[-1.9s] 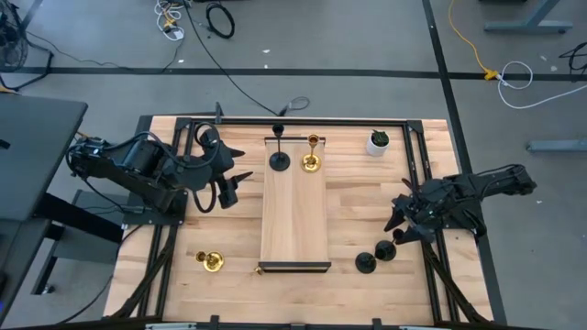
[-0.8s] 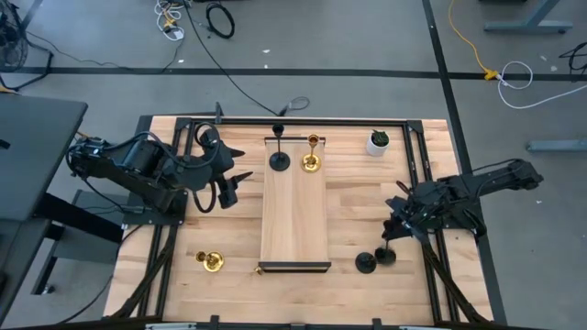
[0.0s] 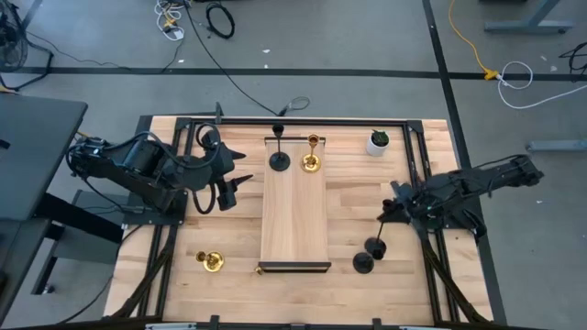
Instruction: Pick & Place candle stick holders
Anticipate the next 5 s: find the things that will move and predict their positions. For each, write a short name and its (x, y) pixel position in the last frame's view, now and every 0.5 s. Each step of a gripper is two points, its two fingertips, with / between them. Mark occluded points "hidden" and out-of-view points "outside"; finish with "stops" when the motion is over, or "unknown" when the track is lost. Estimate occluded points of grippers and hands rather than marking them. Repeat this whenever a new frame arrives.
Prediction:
black candlestick holder: (380, 231) (364, 201) (327, 192) (297, 188) (287, 184) (288, 183) (288, 183) (287, 181) (279, 172) (266, 169) (269, 185)
robot's left gripper: (247, 156)/(253, 175) (249, 157)/(254, 175) (257, 162)/(261, 182) (261, 166)/(263, 186) (278, 170)/(280, 189) (291, 168)/(293, 186) (292, 181)/(292, 182) (292, 178)/(292, 179) (283, 170)/(283, 170) (267, 173)/(267, 173) (275, 184)/(275, 185)
robot's right gripper: (378, 220)/(378, 220) (372, 192)/(372, 191) (327, 188)/(327, 188) (294, 185)/(294, 185) (287, 180)/(287, 180) (287, 181)/(287, 180) (288, 180)/(288, 180) (288, 183)/(288, 178) (306, 186)/(305, 179) (324, 182)/(323, 175) (326, 178)/(325, 171)

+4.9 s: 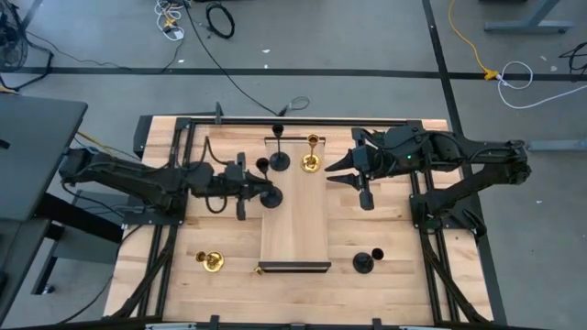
black candlestick holder: (268, 184) (276, 190) (278, 192) stops
robot's left gripper: (273, 184)/(273, 185) (283, 189)/(283, 190) (282, 194)/(282, 195) (282, 193)/(282, 195) (282, 190)/(283, 199) (280, 186)/(280, 205) (264, 200)/(260, 220) (240, 218)/(233, 236) (224, 239)/(213, 256) (214, 247)/(202, 265) (211, 247)/(202, 265)

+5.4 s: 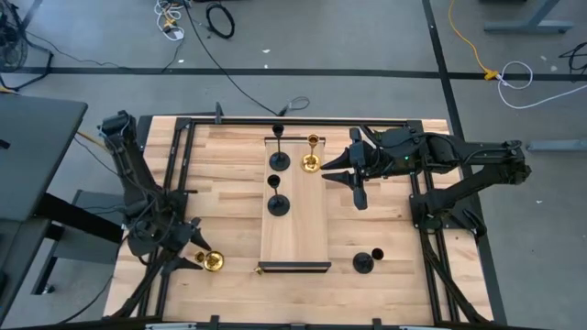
gold candlestick holder: (210, 260) (210, 259) (210, 259) (210, 261) (214, 258) (216, 254) (219, 230) (237, 220) (258, 215) (279, 210) (278, 211)
robot's left gripper: (211, 251)/(202, 269) (214, 250)/(207, 266) (215, 253)/(209, 268) (214, 259)/(212, 263) (218, 253)/(217, 255) (221, 254)/(220, 256) (222, 226)/(221, 228) (244, 204)/(243, 206) (275, 204)/(275, 206) (286, 205)/(286, 207) (286, 207)/(285, 209)
robot's right gripper: (321, 176)/(321, 169) (321, 176)/(321, 169) (321, 176)/(321, 169) (321, 176)/(321, 169) (321, 176)/(321, 169) (321, 177)/(321, 170) (318, 182)/(318, 175) (314, 183)/(313, 176) (317, 199)/(315, 192) (304, 209)/(301, 202) (299, 211)/(296, 203)

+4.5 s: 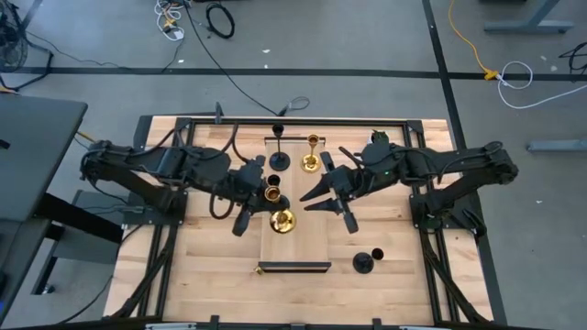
gold candlestick holder: (279, 210) (278, 211) (277, 212) (277, 212) (276, 212) (275, 211) (276, 207) (283, 200) (296, 190) (312, 189) (328, 187)
robot's left gripper: (286, 205)/(286, 207) (286, 207)/(285, 209) (285, 207)/(285, 210) (285, 208)/(285, 210) (284, 208)/(284, 210) (285, 208)/(284, 210) (285, 207)/(284, 211) (285, 204)/(284, 211) (283, 205)/(281, 217) stops
robot's right gripper: (304, 209)/(301, 202) (299, 211)/(296, 203) (287, 216)/(285, 209) (280, 222)/(276, 207) (272, 221)/(269, 207) (270, 212)/(270, 211) (270, 208)/(270, 208) (277, 201)/(277, 201) (292, 187)/(292, 187) (312, 182)/(312, 182) (334, 180)/(334, 180)

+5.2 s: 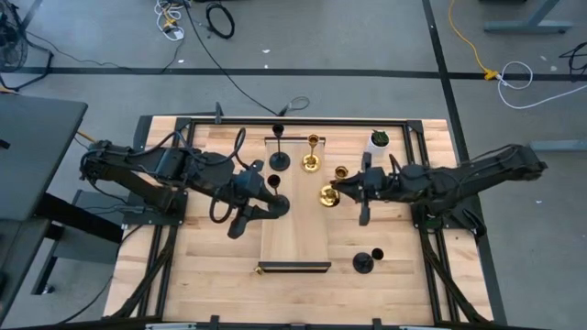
gold candlestick holder: (334, 187) (325, 194) (319, 198) (316, 196) stops
robot's left gripper: (281, 206)/(279, 217) (282, 204)/(279, 215) (282, 204)/(279, 215) (282, 204)/(279, 215) (282, 204)/(279, 215) (282, 204)/(279, 215) (282, 204)/(279, 215) (271, 217)/(268, 228) (242, 224)/(239, 235) (227, 231)/(222, 240) (238, 240)/(232, 244)
robot's right gripper: (331, 185)/(331, 185) (323, 193)/(323, 193) (314, 195)/(314, 195) (312, 194)/(312, 194) (312, 194)/(312, 193) (309, 195)/(309, 195) (308, 198)/(310, 192) (314, 199)/(315, 186) (327, 194)/(329, 182) (335, 188)/(336, 175) (335, 188)/(336, 176)

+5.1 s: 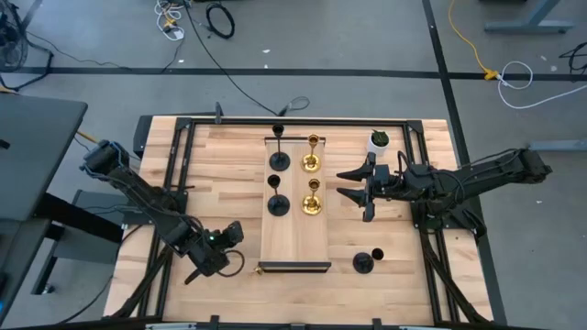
robot's left gripper: (242, 239)/(235, 243) (253, 240)/(247, 241) (268, 232)/(265, 234) (261, 248)/(258, 249) (256, 259)/(252, 259) (257, 271)/(254, 270) (257, 271)/(252, 273) (259, 272)/(249, 277) (265, 266)/(256, 272) (263, 264)/(254, 273) (266, 259)/(257, 269)

